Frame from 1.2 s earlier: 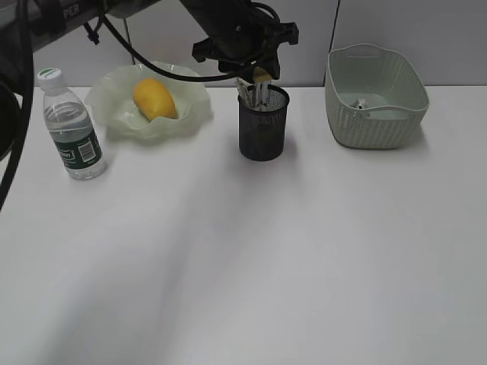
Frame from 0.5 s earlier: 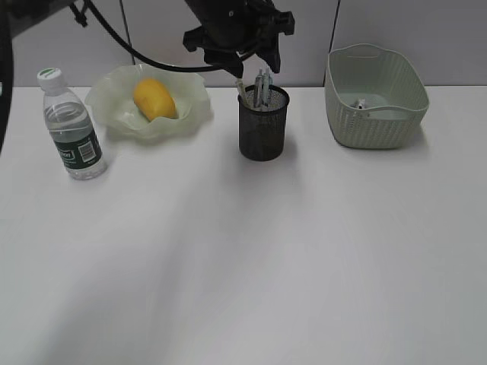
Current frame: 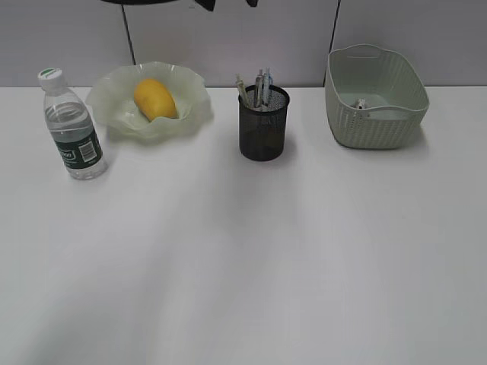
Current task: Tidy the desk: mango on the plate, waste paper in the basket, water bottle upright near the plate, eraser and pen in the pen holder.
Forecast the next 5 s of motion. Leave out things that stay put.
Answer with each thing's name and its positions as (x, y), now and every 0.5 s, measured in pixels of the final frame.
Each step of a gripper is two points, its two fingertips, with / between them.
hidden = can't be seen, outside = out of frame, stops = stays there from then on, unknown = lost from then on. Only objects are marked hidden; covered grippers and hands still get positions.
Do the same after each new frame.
robot's left gripper: outside (162, 19)/(202, 20) outside/(32, 82) outside stops

